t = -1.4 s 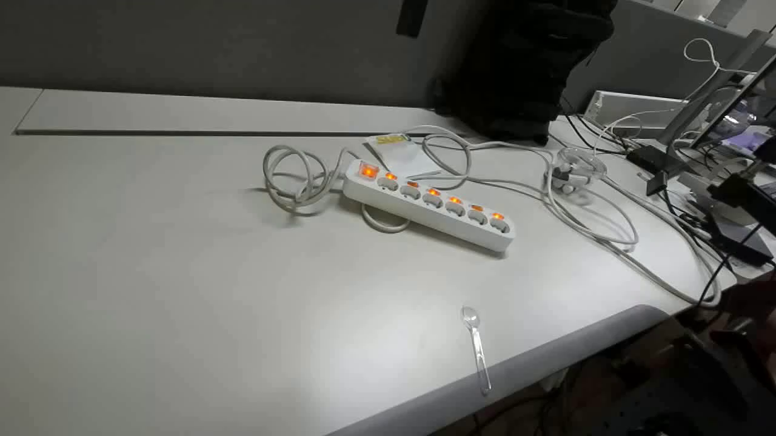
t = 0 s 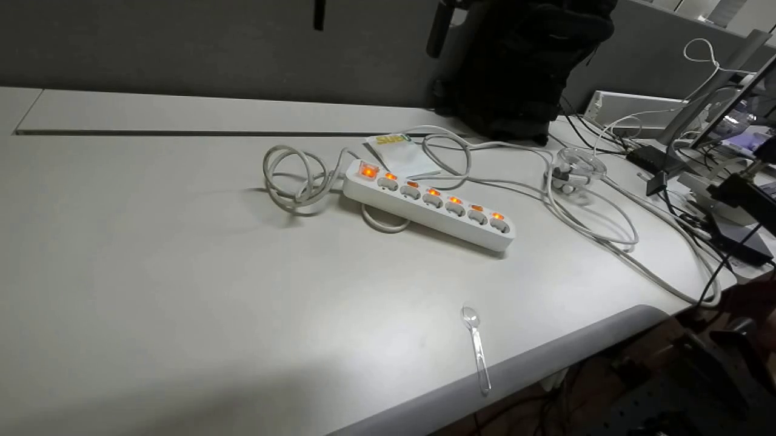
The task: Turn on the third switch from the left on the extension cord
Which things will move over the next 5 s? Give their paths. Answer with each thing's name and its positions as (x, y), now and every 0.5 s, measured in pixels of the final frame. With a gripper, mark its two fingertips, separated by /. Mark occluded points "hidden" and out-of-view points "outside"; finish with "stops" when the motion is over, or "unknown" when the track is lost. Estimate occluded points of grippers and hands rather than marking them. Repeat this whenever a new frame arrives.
black two-finger gripper: (319, 29)/(433, 54) (364, 53)/(433, 68) (410, 76)/(434, 82) (432, 98)/(438, 100) (433, 117)/(439, 118) (441, 129)/(446, 131) (438, 137)/(444, 139) (432, 134)/(436, 135) (432, 142)/(436, 143) (432, 150)/(436, 152) (432, 159)/(437, 160)

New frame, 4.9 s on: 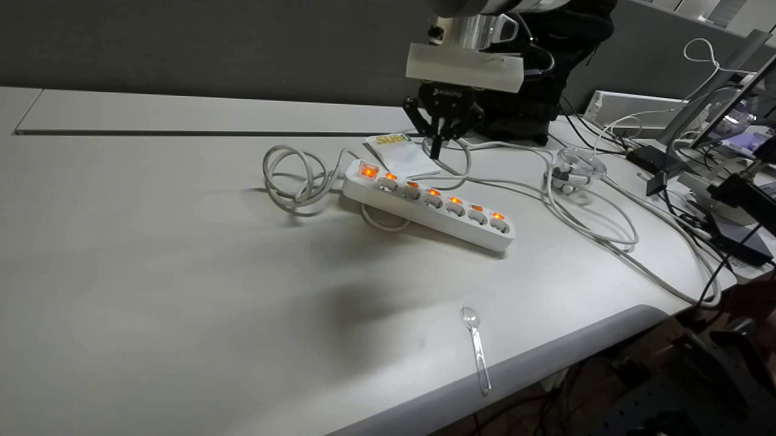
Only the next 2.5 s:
black two-finger gripper: (432, 157)/(436, 159) (434, 171)/(439, 172) (433, 180)/(438, 181) (424, 179)/(429, 180) (419, 183)/(423, 184) (415, 185)/(420, 187)

